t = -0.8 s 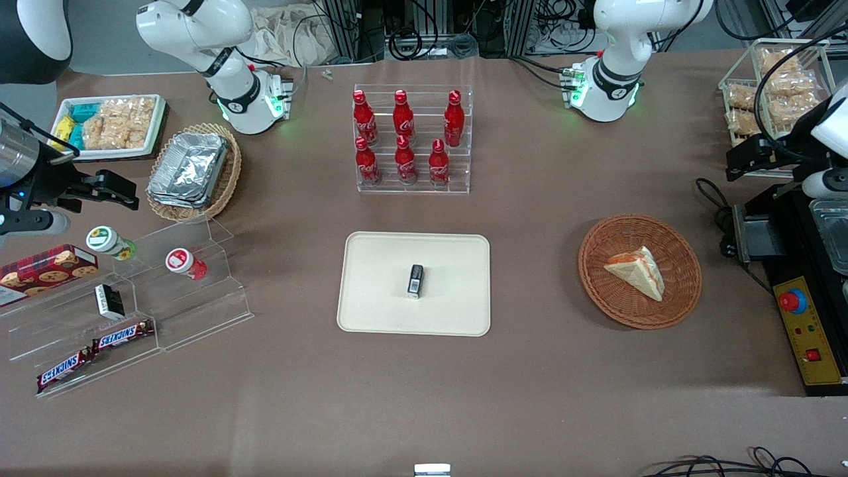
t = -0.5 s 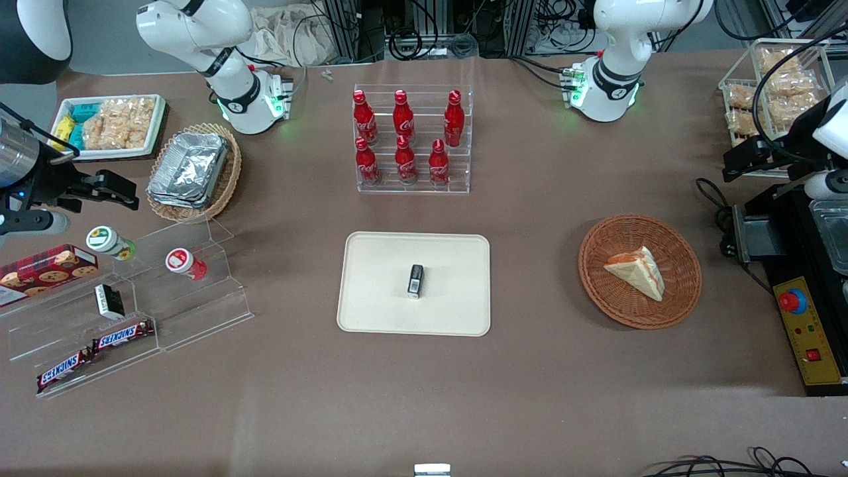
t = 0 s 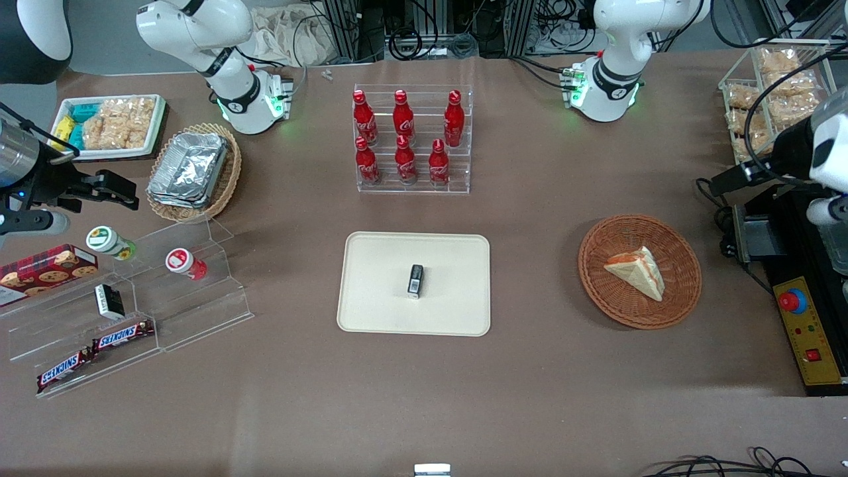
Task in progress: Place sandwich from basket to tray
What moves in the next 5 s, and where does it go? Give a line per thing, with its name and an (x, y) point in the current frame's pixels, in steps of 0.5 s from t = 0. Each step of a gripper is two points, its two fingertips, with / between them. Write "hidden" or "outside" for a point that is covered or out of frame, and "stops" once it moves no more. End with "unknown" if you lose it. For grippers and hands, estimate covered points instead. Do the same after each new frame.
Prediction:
triangular wrapped sandwich: (639, 272) (639, 272) (639, 272) (639, 272) (639, 272) (650, 272) (634, 270) (580, 269) (527, 273) (489, 282) (470, 286)
gripper: (716, 202)/(764, 185) (677, 246)/(711, 221) (648, 264)/(673, 237) (638, 277)/(656, 249) (631, 278)/(645, 255) (642, 278)/(649, 267) (640, 258)/(646, 252) (577, 254)/(585, 250) (519, 261)/(527, 259) (470, 269)/(478, 269) (467, 277)/(475, 278)

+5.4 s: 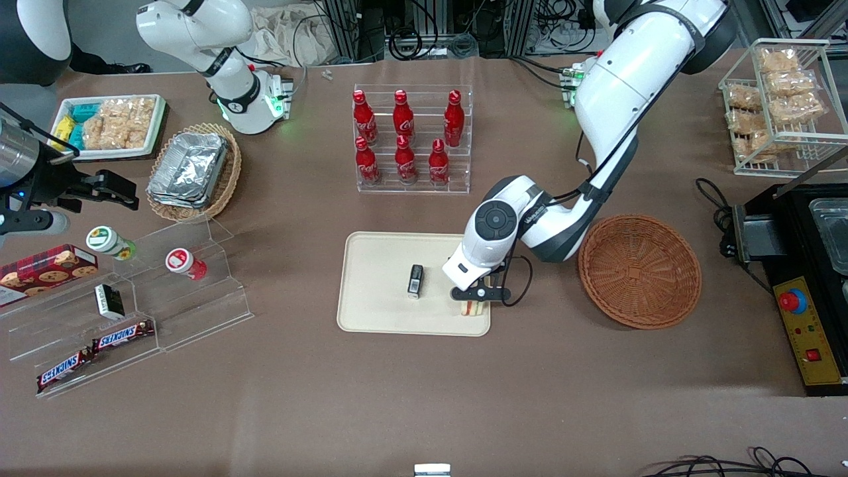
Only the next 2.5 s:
gripper: (469, 278)/(476, 278) (459, 280)/(485, 280) (466, 288)/(505, 284) (516, 276)/(560, 272) (589, 258)/(639, 254) (671, 247)/(724, 243)

